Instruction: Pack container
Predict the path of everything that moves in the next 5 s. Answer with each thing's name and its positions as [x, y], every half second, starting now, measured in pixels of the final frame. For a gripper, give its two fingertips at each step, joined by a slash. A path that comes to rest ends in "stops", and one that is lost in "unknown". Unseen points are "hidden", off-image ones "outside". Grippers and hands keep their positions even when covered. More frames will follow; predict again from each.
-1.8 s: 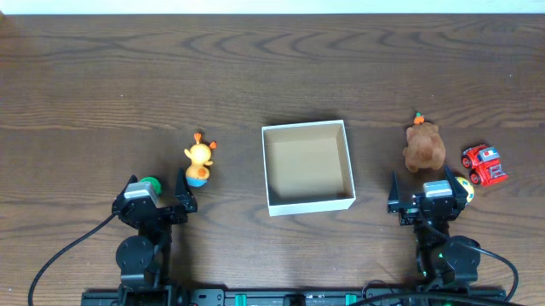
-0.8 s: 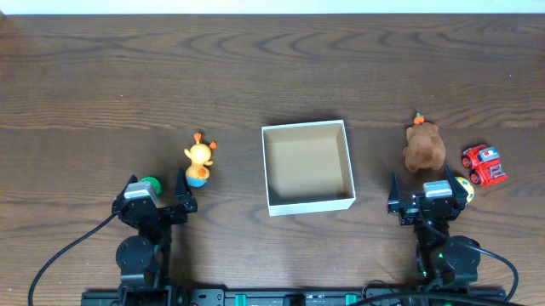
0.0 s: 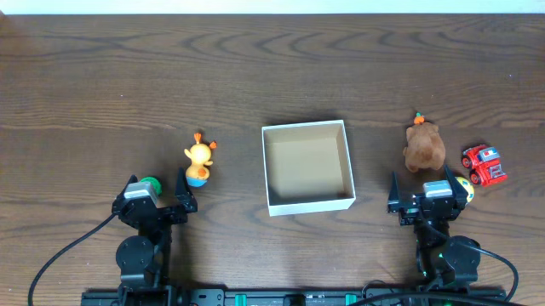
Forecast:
brown capybara plush: [424, 145] [424, 145] [424, 145] [424, 145] [424, 145] [398, 122] [351, 113] [324, 143] [324, 151] [324, 157] [324, 158]
robot's left gripper: [139, 172]/[184, 168] [140, 173]/[184, 168] [127, 156]/[175, 148] [142, 155]/[187, 148] stops
robot's right gripper: [395, 173]/[443, 168] [396, 172]/[442, 170] [430, 143]/[478, 150] [421, 127]/[465, 130] [417, 146]/[441, 149] [416, 124]/[417, 124] [341, 117]/[343, 117] [329, 155]/[331, 155] [316, 158]/[332, 158] [317, 114]/[357, 113] [476, 122]/[523, 144]

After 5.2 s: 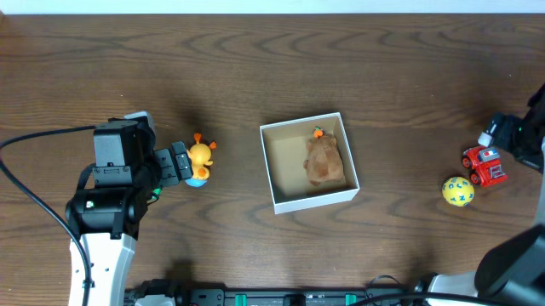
red toy fire truck: [484, 165] [484, 165] [483, 165] [478, 166] [474, 167] [462, 164] [400, 154] [338, 144] [303, 145] [290, 153] [294, 150]
robot's right gripper: [489, 141]/[533, 162] [476, 149]/[518, 162] [469, 156]/[501, 166] [470, 161]/[489, 167] [472, 160]/[488, 166] [472, 159]/[487, 165] [463, 131]/[479, 136] [351, 120]/[369, 118] [284, 155]/[301, 153] [282, 147]/[298, 146] [282, 143]/[311, 141]

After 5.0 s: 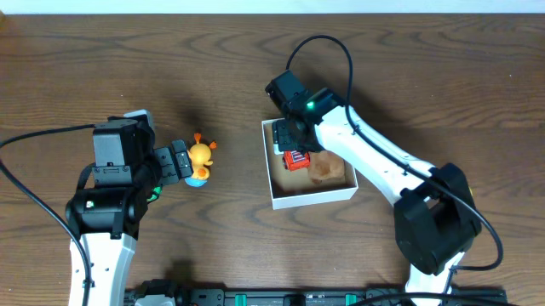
yellow ball with blue letters: [458, 191] [456, 190] [459, 193] [460, 190] [459, 191] [458, 191] [375, 151] [318, 138] [302, 164] [290, 185] [295, 186]
robot's left gripper: [143, 152]/[188, 145] [143, 153]/[188, 146] [143, 153]/[188, 146] [143, 153]/[188, 146] [143, 153]/[188, 146] [143, 153]/[188, 146] [143, 153]/[188, 146] [143, 153]/[188, 146] [143, 153]/[188, 146] [143, 153]/[188, 146] [148, 140]/[195, 135]
robot's right gripper: [282, 143]/[311, 141] [426, 100]/[470, 126] [446, 161]/[480, 191] [446, 174]/[476, 205] [450, 185]/[465, 201] [456, 191]/[459, 195] [406, 119]/[411, 120] [298, 150]/[302, 148] [273, 174]/[298, 157] [309, 125]/[341, 115] [442, 117]/[483, 139]

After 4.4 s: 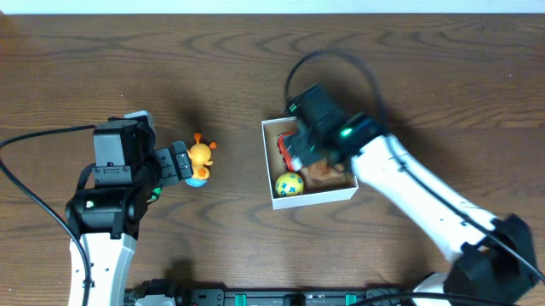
yellow ball with blue letters: [290, 185] [294, 186] [299, 186] [301, 186] [301, 186] [301, 186] [301, 186] [299, 186] [293, 186] stops
orange toy duck with blue cap: [199, 162] [199, 162] [199, 162] [199, 162] [198, 162] [198, 162] [275, 148] [306, 157] [292, 156] stops
robot's left gripper: [143, 153]/[188, 146] [147, 152]/[192, 146] [174, 139]/[215, 134] [194, 157]/[208, 155] [201, 154]/[202, 154] [203, 154]/[204, 154] [275, 129]/[275, 129] [305, 160]/[319, 170] [264, 137]/[305, 159] [107, 132]/[157, 115] [126, 175]/[162, 153]
robot's right gripper: [289, 151]/[318, 137] [433, 107]/[477, 126] [435, 131]/[474, 153] stops

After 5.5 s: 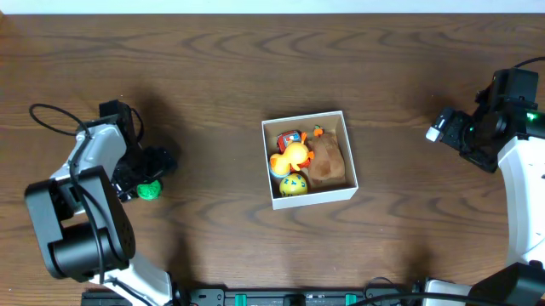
round green toy: [149, 188] [152, 186] [161, 157] [169, 134] hidden [322, 183] stops
robot's left gripper: [141, 189]/[173, 168] [148, 190]/[171, 175] [152, 188]/[167, 177] [184, 112]/[205, 107] [298, 148]/[318, 156] [285, 157]/[324, 172] [174, 99]/[220, 92] [134, 107]/[179, 92] [134, 176]/[181, 166] [132, 195]/[179, 185] [133, 197]/[179, 188]
robot's right gripper: [432, 131]/[470, 153] [431, 131]/[469, 153] [431, 131]/[469, 153] [431, 130]/[470, 152] [431, 130]/[470, 152] [431, 130]/[470, 152] [402, 106]/[444, 116] [392, 92]/[438, 96] [403, 160]/[450, 166] [401, 189]/[447, 196] [400, 199]/[445, 205]

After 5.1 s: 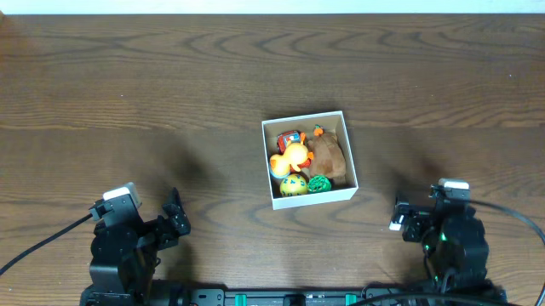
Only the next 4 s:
robot's left gripper: [133, 197]/[180, 188] [133, 198]/[180, 188] [133, 198]/[180, 188] [133, 198]/[180, 188] [138, 197]/[181, 187] [134, 173]/[180, 166] stops
robot's right gripper: [399, 190]/[445, 194] [399, 168]/[449, 166] [396, 172]/[445, 168] stops

